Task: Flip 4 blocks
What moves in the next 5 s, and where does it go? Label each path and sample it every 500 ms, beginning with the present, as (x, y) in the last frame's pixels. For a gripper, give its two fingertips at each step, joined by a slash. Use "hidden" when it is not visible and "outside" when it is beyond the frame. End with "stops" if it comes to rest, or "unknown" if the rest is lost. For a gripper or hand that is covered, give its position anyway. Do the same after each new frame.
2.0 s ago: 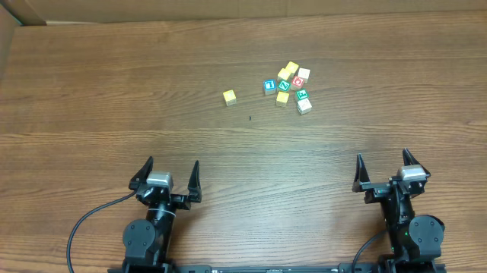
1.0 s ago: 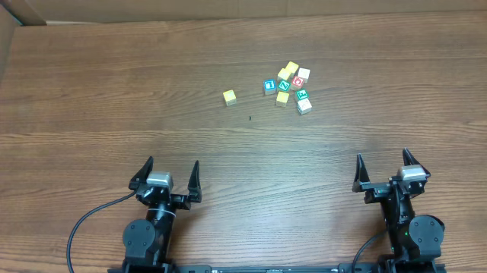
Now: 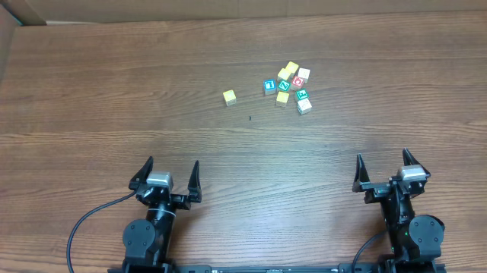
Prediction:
robot's left gripper: (154, 159)/(194, 163) (154, 159)/(194, 163) (158, 159)/(197, 163) (159, 159)/(197, 163) (162, 158)/(200, 165) (144, 143)/(189, 150) (156, 104)/(199, 103) (193, 119)/(196, 119) (163, 124)/(199, 113) (127, 133)/(161, 113) (127, 133)/(161, 112)
robot's right gripper: (360, 155)/(403, 150) (360, 155)/(403, 150) (356, 156)/(398, 149) (348, 160)/(389, 149) (351, 160)/(390, 151) (371, 144)/(417, 134) (353, 103)/(393, 103) (333, 120)/(343, 122) (306, 123)/(338, 122) (303, 111)/(335, 109) (301, 121)/(330, 115)

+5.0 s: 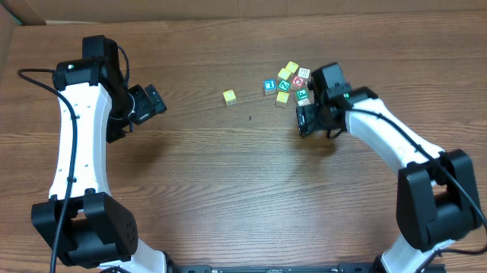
white picture block: (304, 107) hidden hidden hidden hidden hidden hidden hidden hidden hidden (314, 149)
robot's right gripper: (301, 121)/(330, 115) (295, 99)/(317, 95) (293, 106)/(313, 102) (296, 108)/(310, 105) (297, 110)/(314, 107) (301, 111)/(312, 109) (292, 107)/(324, 101) (297, 103)/(312, 100) (299, 108)/(313, 105) (303, 111)/(312, 109) (306, 133)/(315, 131)

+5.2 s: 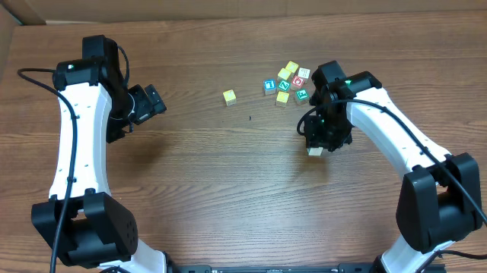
white picture block: (314, 149) (300, 168) (293, 181) (296, 182) stops
robot's right gripper: (310, 147)/(319, 147) (291, 170)/(301, 170) (290, 178)/(299, 177) (290, 184)/(306, 183) (271, 155)/(308, 152) (278, 96)/(313, 95) (282, 89)/(311, 88) (299, 92)/(314, 91) (296, 94)/(310, 92) stops

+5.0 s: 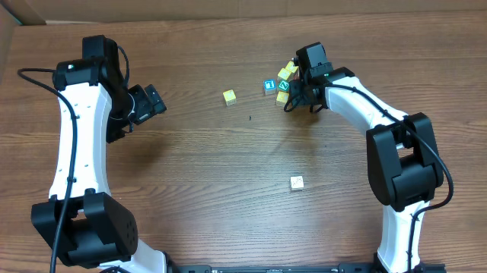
green letter block: hidden hidden hidden hidden (284, 158) hidden hidden hidden (275, 187) hidden hidden
robot's right gripper: (295, 94)/(310, 91) (298, 96)/(307, 95) (302, 103)/(310, 101) (306, 119)/(315, 117) (278, 158)/(287, 156) (264, 187)/(273, 185) (269, 188)/(278, 186) (264, 186)/(284, 183) (251, 171)/(260, 169) (254, 178)/(255, 178) (268, 184)/(269, 184)

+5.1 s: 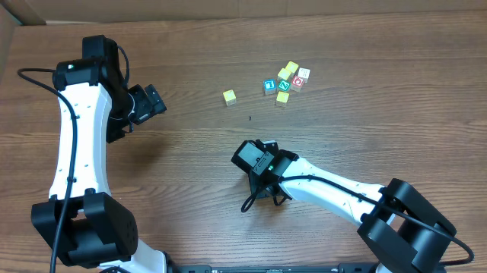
robot's right gripper: (269, 183)/(270, 183) (273, 182)/(275, 182) (274, 180)/(276, 180) (275, 181)/(277, 180) (273, 174)/(279, 174) (292, 82)/(312, 89) (281, 97)/(301, 103) (278, 95)/(296, 100) (275, 96)/(290, 99) (282, 102)/(292, 104) (284, 105)/(303, 106)

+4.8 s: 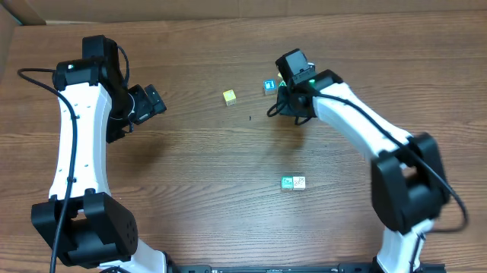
robot's left gripper: (126, 133)/(160, 113) (126, 133)/(160, 113) (126, 130)/(160, 109) (175, 111)/(198, 98) (228, 110)/(255, 104) (224, 96)/(245, 91) (220, 97)/(239, 91) (224, 101)/(236, 97) (228, 99)/(237, 96) (222, 102)/(233, 99) (218, 105)/(252, 97)
robot's right gripper: (286, 105)/(298, 107) (276, 101)/(307, 102) (274, 98)/(308, 100) (285, 103)/(320, 107) (349, 97)/(382, 112) (355, 96)/(388, 113) stops

